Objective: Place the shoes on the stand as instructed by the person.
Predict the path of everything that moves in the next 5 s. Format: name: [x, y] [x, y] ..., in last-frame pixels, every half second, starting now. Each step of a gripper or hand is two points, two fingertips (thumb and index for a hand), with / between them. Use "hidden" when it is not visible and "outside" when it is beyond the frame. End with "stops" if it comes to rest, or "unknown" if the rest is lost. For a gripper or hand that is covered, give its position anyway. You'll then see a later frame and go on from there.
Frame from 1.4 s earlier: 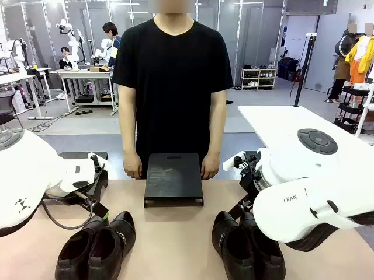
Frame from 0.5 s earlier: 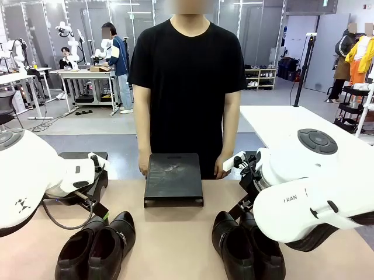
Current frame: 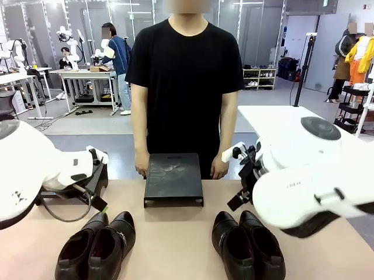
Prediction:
hand on the left: [148, 174]/[145, 178] [145, 174]/[142, 178] [142, 173]/[139, 178] [141, 173]/[139, 178] [145, 173]/[142, 177] [149, 172]/[146, 176] [147, 176]/[144, 181] [133, 177]/[131, 182] [133, 177]/[129, 183] [136, 176]/[132, 182] [144, 175]/[141, 180]
hand on the right: [212, 175]/[214, 179] [207, 175]/[210, 179] [203, 175]/[206, 179] [202, 173]/[205, 178] [206, 170]/[208, 175] [210, 166]/[211, 173] [234, 106]/[245, 112] [230, 118]/[244, 126] [227, 124]/[241, 133] [229, 125]/[243, 134] [234, 123]/[247, 132]
robot's left gripper: [104, 210]/[85, 197] [89, 188]/[75, 183] outside outside outside outside stops
robot's right gripper: [250, 193]/[231, 207] [267, 172]/[251, 178] [344, 172]/[347, 162] outside outside outside stops

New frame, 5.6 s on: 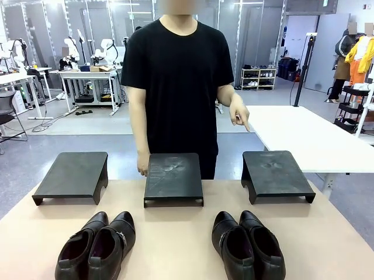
pair of black leather shoes: [249, 247] [249, 247] [249, 247] [249, 247] [249, 247] [249, 247] [249, 247] [247, 247] [251, 239] [257, 230] [261, 225]
hand on the left: [150, 171]/[146, 176] [157, 165]/[153, 170] [157, 164]/[152, 169] [153, 165]/[149, 169] [150, 166]/[146, 170] [151, 166]/[147, 171] [154, 164]/[149, 170] [157, 164]/[152, 169] [159, 163]/[154, 169] [160, 163]/[156, 169] [162, 163]/[158, 169]
hand on the right: [238, 122]/[249, 131] [243, 123]/[252, 132] [243, 124]/[252, 133] [241, 126]/[251, 136] [242, 128]/[252, 138] [239, 129]/[249, 139] stops
robot's right gripper: outside [325, 207]/[302, 198] [293, 222]/[264, 215] [280, 234]/[249, 230] [266, 244]/[235, 242] [261, 255]/[234, 254] [257, 257]/[238, 257] [250, 254]/[246, 254] [248, 247]/[246, 247] [260, 225]/[257, 226] [263, 227]/[260, 227]

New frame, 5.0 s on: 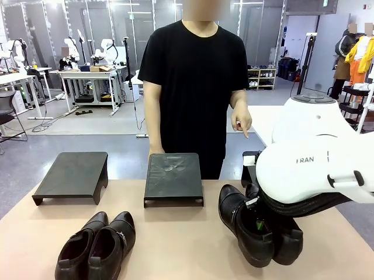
pair of black leather shoes: [261, 225] [266, 211] [277, 170] [281, 152] [280, 153] [278, 157] [276, 162] [276, 164] [274, 166] stops
hand on the right: [238, 128]/[247, 138] [239, 129]/[248, 138] [237, 129]/[246, 139] [234, 130]/[245, 140] [233, 130]/[244, 140] stops
robot's right gripper: [263, 227]/[260, 227] [266, 217]/[262, 217] [279, 169]/[276, 169] [284, 153]/[281, 153] [284, 156]/[281, 156] [280, 162]/[277, 162] [278, 164]/[276, 164] [278, 166]/[276, 166] [277, 170]/[274, 170] [286, 166]/[265, 166] [287, 166]/[267, 166]

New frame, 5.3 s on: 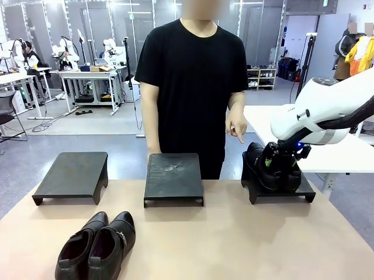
hand on the left: [159, 163]/[154, 169] [157, 164]/[152, 170] [155, 166]/[150, 171] [154, 166]/[149, 171] [155, 166]/[150, 171] [155, 165]/[150, 170] [158, 164]/[153, 169] [157, 162]/[151, 168] [149, 160]/[145, 165] [141, 147]/[144, 153] [145, 129]/[154, 138]
hand on the right: [231, 134]/[243, 143] [229, 134]/[240, 144] [226, 134]/[238, 144] [224, 138]/[234, 147] [225, 165]/[228, 168] [227, 164]/[230, 167] [224, 170]/[227, 171] [221, 168]/[223, 170] [216, 166]/[219, 169] [211, 166]/[214, 169] [210, 168]/[213, 170]
robot's right gripper: [290, 165]/[268, 165] [290, 166]/[267, 165] [290, 166]/[267, 165] [299, 155]/[274, 152] [335, 166]/[312, 154] outside outside outside stops

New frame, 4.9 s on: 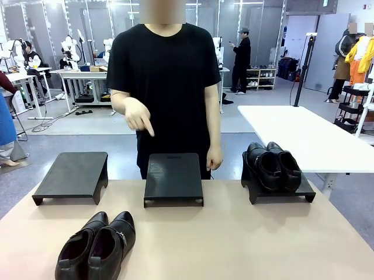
hand on the left: [144, 127]/[153, 136] [148, 134]/[156, 145] [151, 141]/[159, 154] [160, 131]/[161, 145] [164, 128]/[163, 143] [159, 129]/[161, 144] [150, 131]/[152, 146] [147, 132]/[149, 146] [148, 132]/[151, 146] [151, 131]/[154, 145] [153, 130]/[157, 144]
hand on the right: [208, 168]/[211, 170] [216, 167]/[219, 169] [224, 166]/[227, 167] [234, 169]/[237, 170] [237, 170]/[241, 171] [230, 170]/[234, 171] [218, 172]/[222, 174] [217, 172]/[221, 173] [218, 172]/[222, 174] [220, 172]/[223, 173] [221, 171]/[225, 172]
robot's left gripper: outside outside outside outside [58, 192]/[33, 194] [86, 216]/[57, 215] [98, 232]/[68, 233] [101, 243]/[70, 246] [100, 259]/[82, 261] [97, 261]/[87, 261] [91, 257]/[89, 257]

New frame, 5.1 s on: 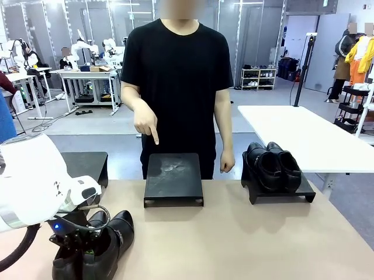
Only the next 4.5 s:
pair of black leather shoes: [93, 247] [98, 223] [106, 202] [122, 191] [139, 180] [152, 171] [152, 170] [156, 167] [165, 162] [172, 162]
hand on the right: [221, 171]/[225, 172] [222, 171]/[225, 172] [222, 171]/[225, 172] [220, 171]/[223, 172] [218, 171]/[222, 173] [217, 172]/[220, 173] stops
robot's left gripper: [91, 257]/[88, 257] [91, 232]/[88, 232] [103, 205]/[100, 205] [133, 180]/[130, 180] [152, 171]/[149, 171] [150, 175]/[147, 174] [149, 175]/[147, 175] [154, 170]/[151, 171] [163, 167]/[161, 167] [174, 167]/[172, 167]

